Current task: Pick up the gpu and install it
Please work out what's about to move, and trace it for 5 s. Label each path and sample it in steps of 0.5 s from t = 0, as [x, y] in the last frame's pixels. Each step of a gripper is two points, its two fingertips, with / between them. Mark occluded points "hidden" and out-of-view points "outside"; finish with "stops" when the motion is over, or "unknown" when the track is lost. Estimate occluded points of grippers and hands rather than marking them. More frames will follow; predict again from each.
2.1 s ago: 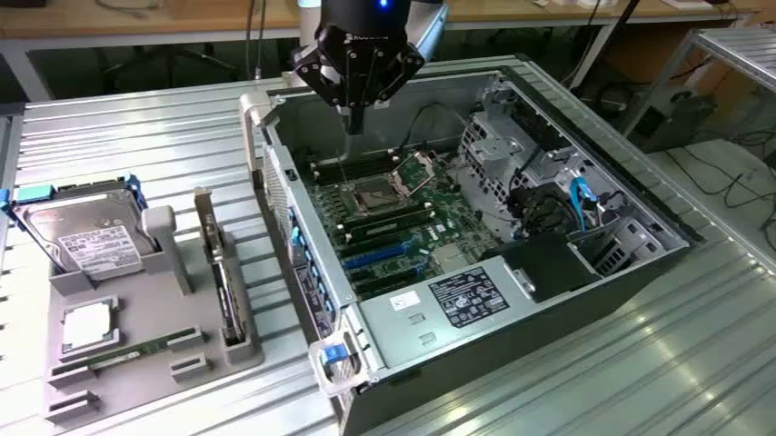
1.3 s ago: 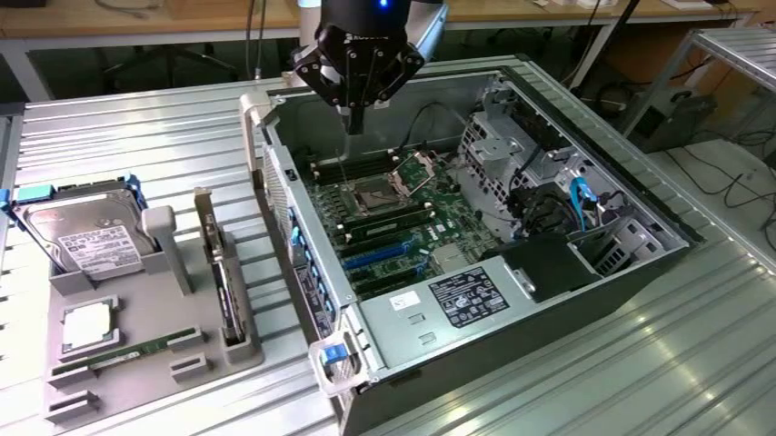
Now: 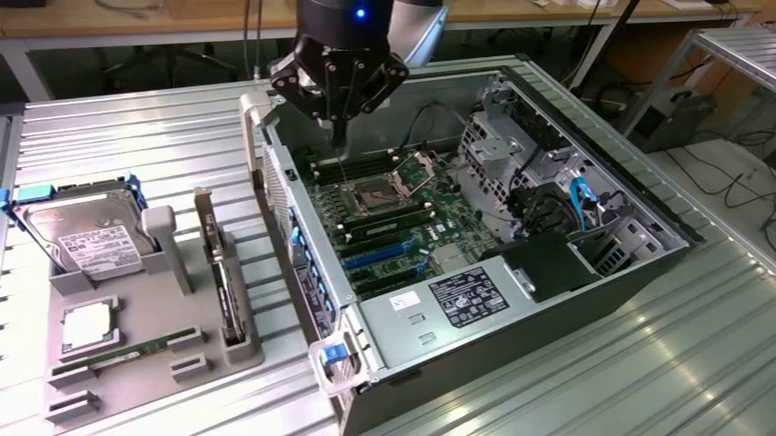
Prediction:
gripper: [338, 142]/[337, 142] [308, 153]/[307, 153] [283, 163]/[282, 163] [261, 172]/[260, 172] [237, 183]/[236, 183] [215, 196]/[214, 196] [214, 199]/[214, 199] [214, 199]/[214, 199] [214, 199]/[214, 199] [225, 197]/[203, 201] [232, 195]/[195, 201]

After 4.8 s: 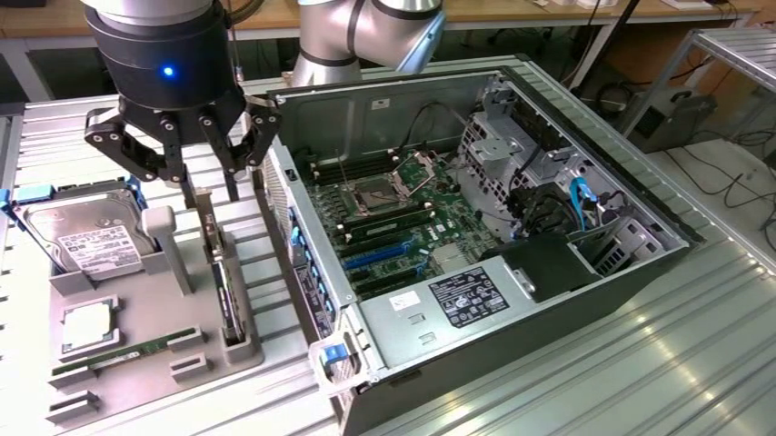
gripper: [229, 196]/[199, 201] [232, 195]/[195, 201] [232, 195]/[195, 201] [231, 199]/[194, 205] [225, 209]/[189, 215] [223, 217]/[188, 223] [226, 229]/[192, 236] [228, 237]/[194, 243] [229, 242]/[196, 249] [231, 250]/[199, 256] [233, 255]/[200, 261]

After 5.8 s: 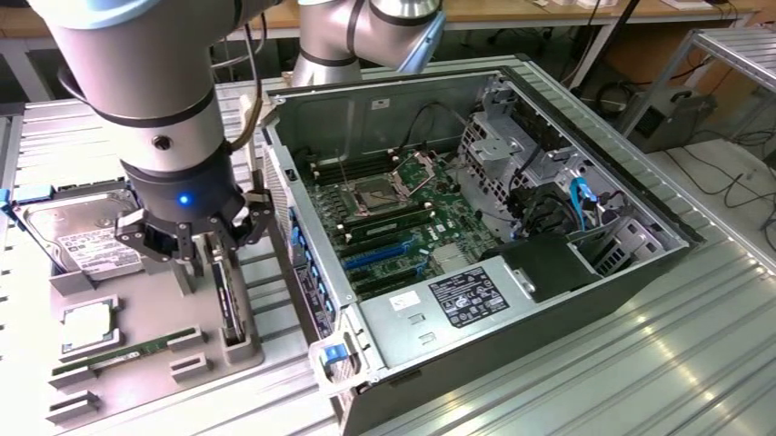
gripper: [234, 264]/[203, 271] [234, 269]/[203, 276] [234, 274]/[203, 281] [234, 278]/[204, 285] [235, 279]/[205, 286] [235, 280]/[205, 286] [236, 280]/[206, 287] [232, 281]/[211, 286] stops

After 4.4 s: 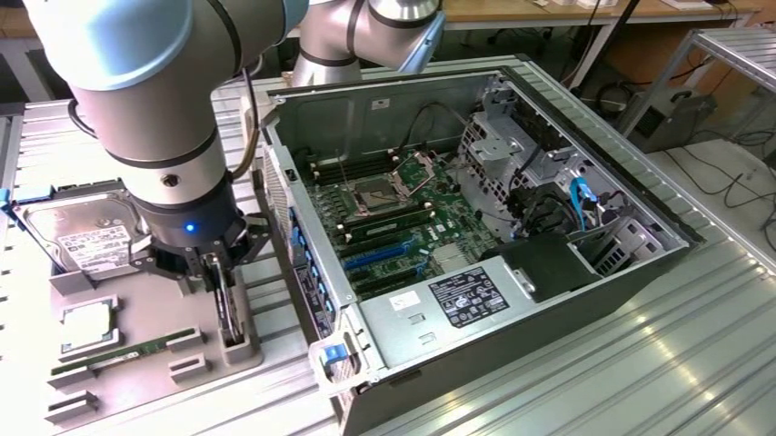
graphics card: [222, 282] [223, 281] [224, 279] [224, 277] [222, 266] [219, 254] [216, 242] [221, 228] [228, 213] [235, 198] [249, 183]
gripper: [229, 282]/[213, 286] [228, 281]/[214, 285] [230, 279]/[215, 283] [231, 273]/[216, 277] [230, 259]/[214, 263] [226, 244]/[210, 249] [223, 230]/[206, 234] [222, 216]/[203, 221] [224, 201]/[205, 205] [235, 183]/[215, 187] [250, 165]/[229, 169]

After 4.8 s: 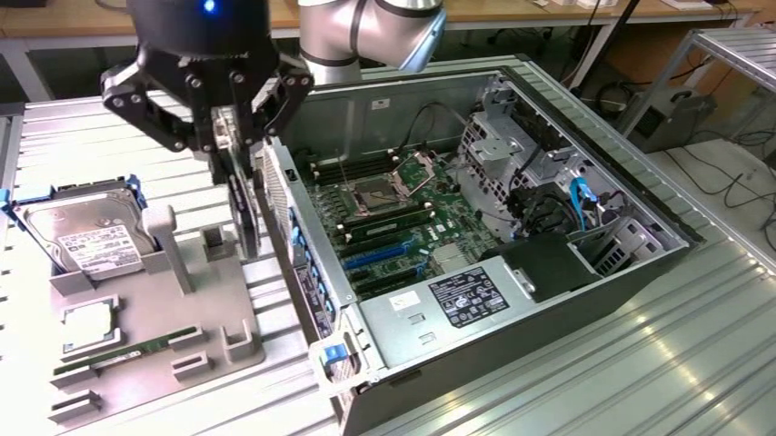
graphics card: [239, 189] [263, 173] [288, 160] [315, 153] [346, 148] [374, 148] [393, 150] [408, 152] [419, 154] [430, 156] [442, 157]
gripper: [243, 173]/[223, 177] [266, 149]/[245, 153] [296, 128]/[275, 131] [322, 123]/[301, 125] [348, 119]/[329, 121] [373, 119]/[355, 121] [394, 124]/[378, 126] [415, 128]/[400, 130] [437, 131]/[424, 133] [447, 136]/[434, 138] [448, 137]/[434, 139]

